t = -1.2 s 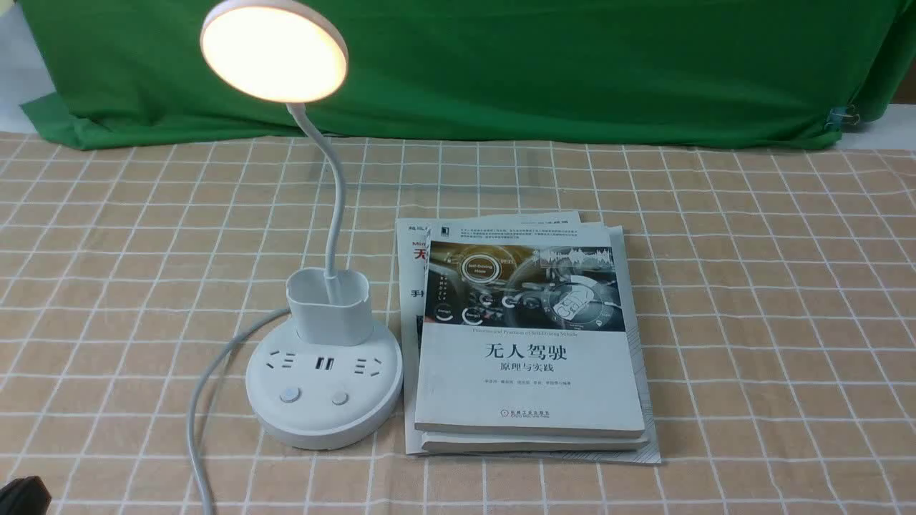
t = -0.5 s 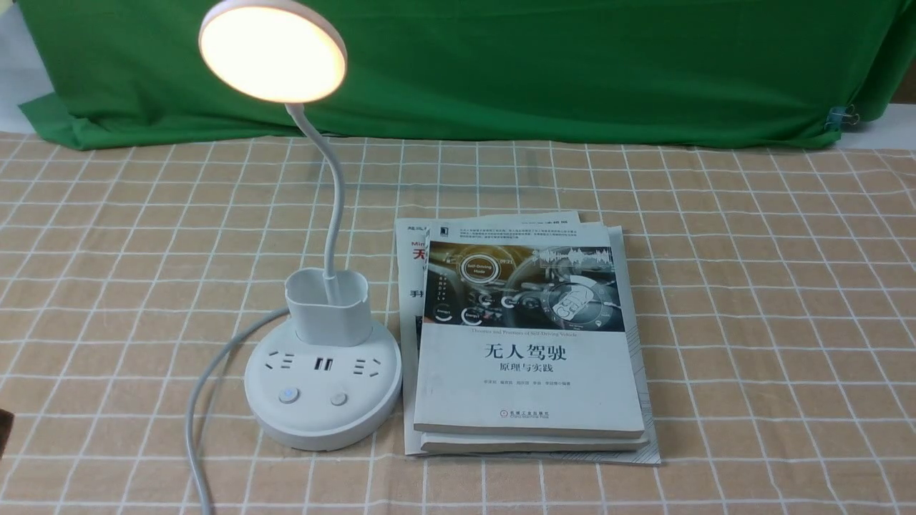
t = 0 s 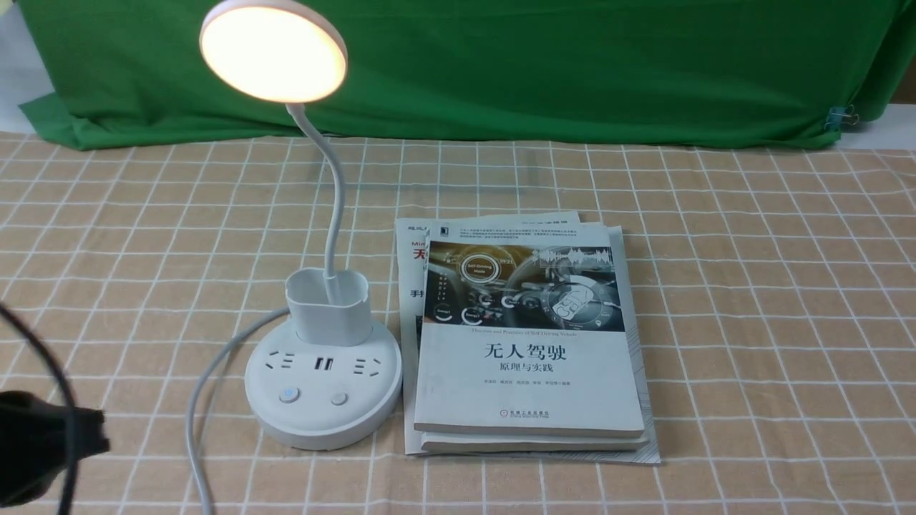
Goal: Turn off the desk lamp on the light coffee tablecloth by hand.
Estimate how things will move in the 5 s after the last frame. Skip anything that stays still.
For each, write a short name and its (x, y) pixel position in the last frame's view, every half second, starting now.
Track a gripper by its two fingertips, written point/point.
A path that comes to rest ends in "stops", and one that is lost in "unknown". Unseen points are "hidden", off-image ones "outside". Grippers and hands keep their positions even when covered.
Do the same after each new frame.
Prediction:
black robot gripper: (20, 496)/(32, 495) (176, 446)/(186, 446) (332, 396)/(341, 396) (335, 407)/(343, 407) (335, 408)/(343, 408) (337, 401)/(345, 401) (332, 401)/(342, 401) (290, 405)/(301, 405) (214, 412)/(223, 416) (135, 427)/(145, 432) (34, 467)/(45, 470)

